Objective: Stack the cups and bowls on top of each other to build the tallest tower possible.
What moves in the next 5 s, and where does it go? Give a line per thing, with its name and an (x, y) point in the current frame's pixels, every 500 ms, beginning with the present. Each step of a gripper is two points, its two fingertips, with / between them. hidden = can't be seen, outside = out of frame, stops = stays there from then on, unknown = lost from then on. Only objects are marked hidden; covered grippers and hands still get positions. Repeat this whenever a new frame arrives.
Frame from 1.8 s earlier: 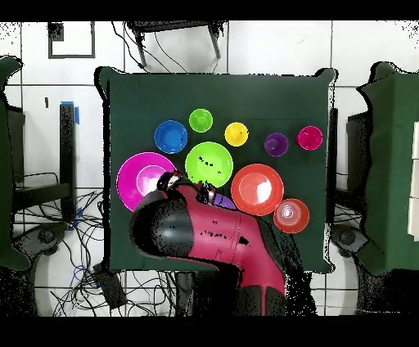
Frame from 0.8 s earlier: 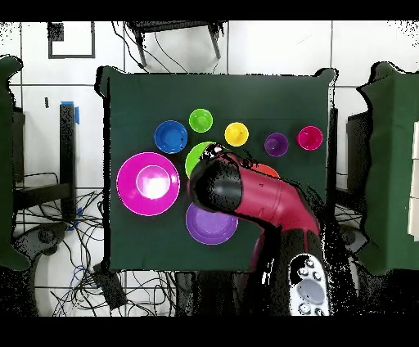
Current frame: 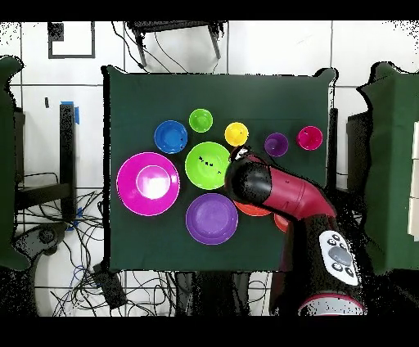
robot gripper: (237, 164)/(253, 172) (229, 163)/(245, 170) (216, 162)/(232, 170) (206, 163)/(222, 171) (200, 164)/(216, 171) (189, 163)/(205, 170) (186, 162)/(201, 170) (185, 163)/(200, 171) stops

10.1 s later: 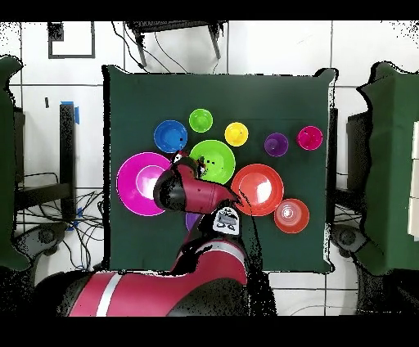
robot gripper: (185, 164)/(201, 172) (183, 162)/(199, 170) (183, 162)/(198, 170) (183, 162)/(198, 170) (183, 164)/(198, 172) (183, 165)/(198, 173) (184, 165)/(199, 173) (190, 166)/(199, 171) (192, 167)/(198, 170) stops

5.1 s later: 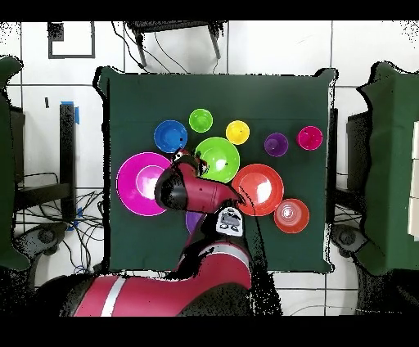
green bowl: (217, 160) (219, 157) (223, 154) (221, 153) (215, 151) (211, 152) (211, 153) (209, 155) (209, 157) (210, 160) (210, 166)
yellow cup: (238, 132) (240, 130) (242, 127) (242, 125) (240, 126) (237, 130) stops
robot gripper: (194, 164)/(200, 167) (197, 161)/(203, 163) (201, 159)/(207, 160) (200, 158)/(206, 158) (195, 156)/(201, 156) (193, 156)/(199, 156) (192, 158)/(198, 157) (191, 162)/(197, 160) (192, 166)/(198, 163) (193, 170)/(199, 167) (195, 176)/(200, 173)

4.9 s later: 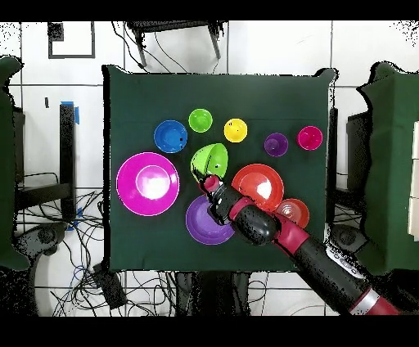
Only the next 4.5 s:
green bowl: (209, 165) (211, 171) (211, 176) (209, 177) (205, 179) (202, 184) stops
purple bowl: (211, 219) (212, 222) (212, 225) (212, 226) (211, 228) (212, 232) stops
robot gripper: (194, 175)/(200, 172) (197, 181)/(202, 177) (198, 185)/(203, 181) (197, 186)/(202, 182) (196, 190)/(200, 186) (196, 196)/(199, 191) (197, 198)/(200, 192) (198, 197)/(200, 191) (199, 196)/(201, 190) (200, 194)/(202, 188)

